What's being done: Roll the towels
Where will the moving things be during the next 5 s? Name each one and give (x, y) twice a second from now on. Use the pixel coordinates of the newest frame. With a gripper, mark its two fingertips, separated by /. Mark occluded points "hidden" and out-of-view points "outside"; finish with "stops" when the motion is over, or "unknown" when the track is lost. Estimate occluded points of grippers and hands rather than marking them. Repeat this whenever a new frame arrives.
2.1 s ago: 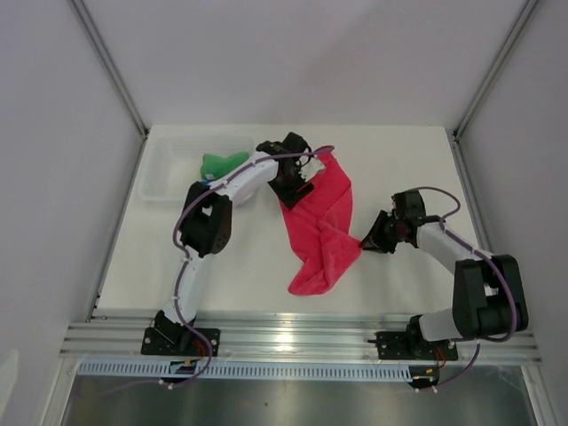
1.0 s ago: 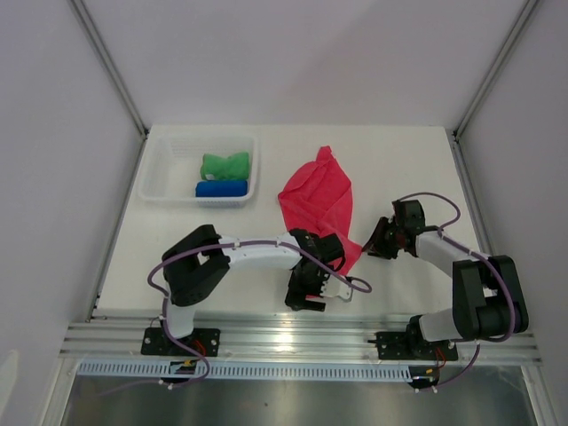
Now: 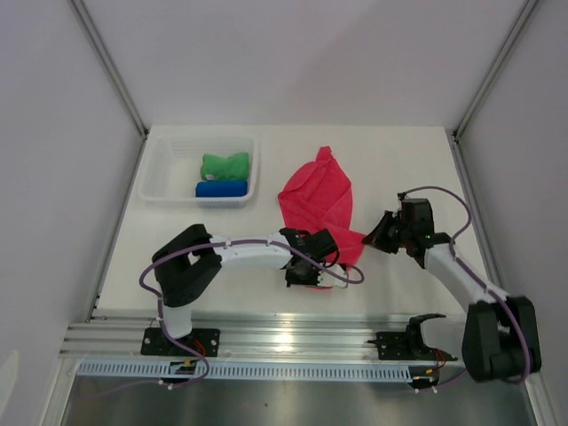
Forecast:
red towel: (321, 220) (333, 202) (337, 177) (333, 115) (336, 98) (327, 158) (318, 218) (316, 232) (315, 241) (312, 248) (312, 248)
robot's left gripper: (297, 282)/(297, 282) (288, 213)/(288, 213) (270, 115)/(270, 115) (275, 55)/(275, 55) (284, 33)/(284, 33) (283, 159)/(283, 159) (254, 271)/(254, 271) (251, 285)/(251, 285) (245, 293)/(243, 304) (263, 233)/(266, 243) (300, 182)/(303, 186)
robot's right gripper: (363, 240)/(363, 240) (407, 182)/(407, 182) (393, 126)/(393, 126) (394, 37)/(394, 37) (411, 19)/(411, 19) (394, 151)/(394, 151) (363, 269)/(363, 269) (359, 293)/(359, 293) (355, 308)/(357, 309) (356, 275)/(367, 278) (340, 183)/(340, 183)

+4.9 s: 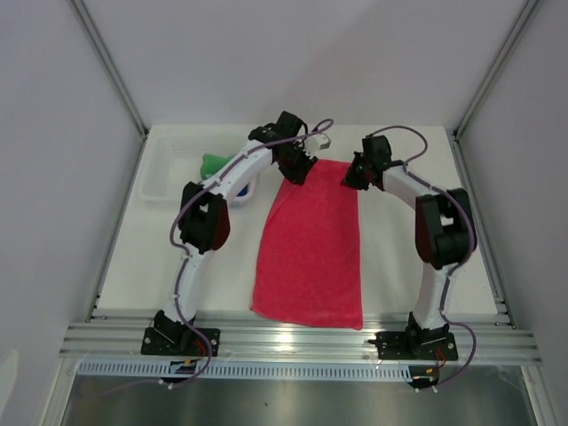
robot's left gripper: (300, 180)/(303, 185) (286, 186)/(291, 194) (280, 194)/(285, 202) (278, 187)/(286, 194) (265, 231)/(272, 237) (266, 239)/(273, 244) stops
robot's right gripper: (342, 184)/(342, 184) (334, 185)/(334, 185) (345, 191)/(345, 191) (353, 156)/(354, 157) (326, 167)/(330, 170) (331, 166)/(336, 168) (329, 166)/(332, 168) (327, 164)/(329, 165) (329, 168)/(329, 168) (324, 168)/(324, 168) (323, 164)/(325, 164)

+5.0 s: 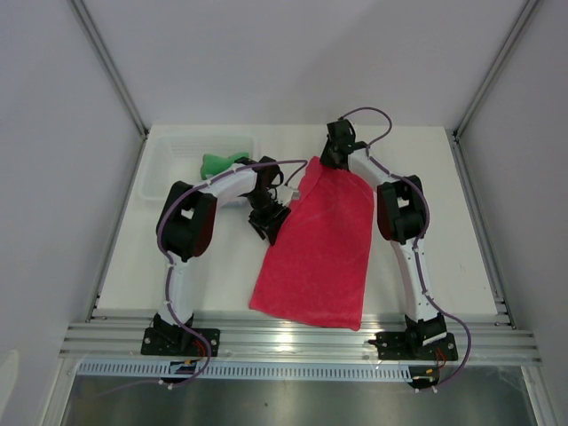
red towel: (319, 248) (319, 248) (319, 248) (319, 248) (319, 248) (318, 247) (317, 244) (317, 244) (317, 244) (318, 242) (320, 235)
robot's right gripper: (323, 164)/(324, 164) (319, 161)/(321, 162) (321, 166)/(323, 167) (322, 166)/(322, 166) (320, 161)/(320, 161) (309, 155)/(309, 155) (287, 158)/(287, 158) (284, 157)/(292, 161) (371, 155)/(371, 155) (363, 172)/(363, 172) (359, 164)/(361, 165)

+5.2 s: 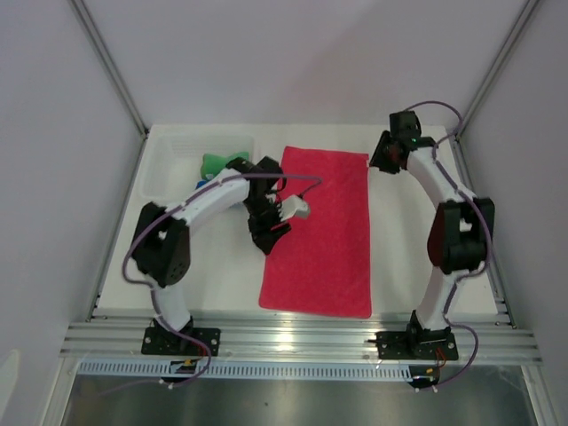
robot's left gripper: (266, 242)/(268, 254) (257, 290)/(245, 307) (269, 300)/(257, 314) (266, 309)/(265, 311) (274, 292)/(274, 292) (279, 271)/(279, 271) (279, 259)/(279, 259) (278, 254)/(278, 254) stops
robot's right gripper: (371, 167)/(379, 170) (357, 283)/(367, 286) (361, 302)/(371, 306) (362, 314)/(373, 320) (364, 311)/(375, 317) (346, 259)/(360, 259) (352, 291)/(355, 276) (348, 309)/(347, 300) (348, 310)/(348, 300) (348, 315)/(347, 303) (346, 309)/(346, 308)

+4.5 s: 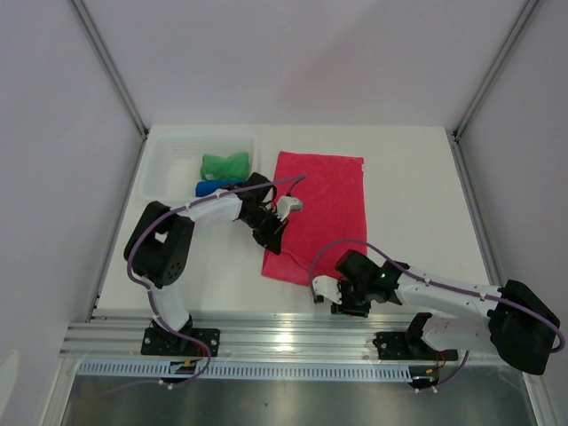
red towel: (318, 226) (318, 226) (317, 223) (318, 214) (319, 203) (319, 194) (319, 190) stops
robot's left gripper: (280, 253)/(280, 253) (279, 254)/(279, 254) (276, 256)/(276, 256) (279, 225)/(279, 225) (280, 187)/(280, 187) (280, 163)/(280, 163) (280, 156)/(280, 156) (279, 151)/(279, 151) (278, 144)/(280, 148) (274, 144)/(282, 153) (283, 202)/(287, 214)
robot's right gripper: (348, 315)/(347, 303) (346, 309)/(346, 308) (350, 301)/(350, 301) (353, 246)/(353, 246) (362, 191)/(362, 191) (359, 164)/(359, 164) (360, 157)/(360, 157) (358, 157)/(358, 157) (356, 159)/(361, 156) (357, 140)/(371, 135) (356, 161)/(356, 161)

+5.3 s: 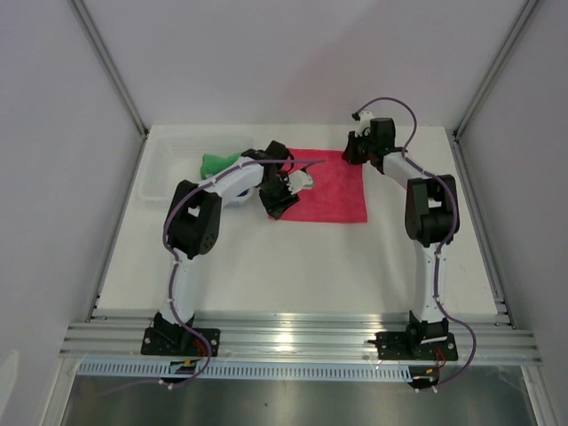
robot's left gripper: (274, 208)/(279, 219) (272, 210)/(278, 221) (272, 214)/(277, 224) (272, 214)/(278, 224) (272, 214)/(278, 224) (272, 215)/(278, 224) (271, 219)/(276, 230) (274, 216)/(277, 229) (282, 213)/(282, 228) (276, 218)/(276, 227) (276, 220)/(276, 220)
robot's right gripper: (343, 157)/(343, 157) (348, 158)/(348, 158) (359, 157)/(359, 157) (358, 170)/(358, 170) (365, 160)/(365, 160) (351, 161)/(351, 161) (354, 158)/(356, 158) (370, 169)/(377, 164) (357, 233)/(359, 221) (360, 233)/(361, 220) (359, 226)/(359, 225)

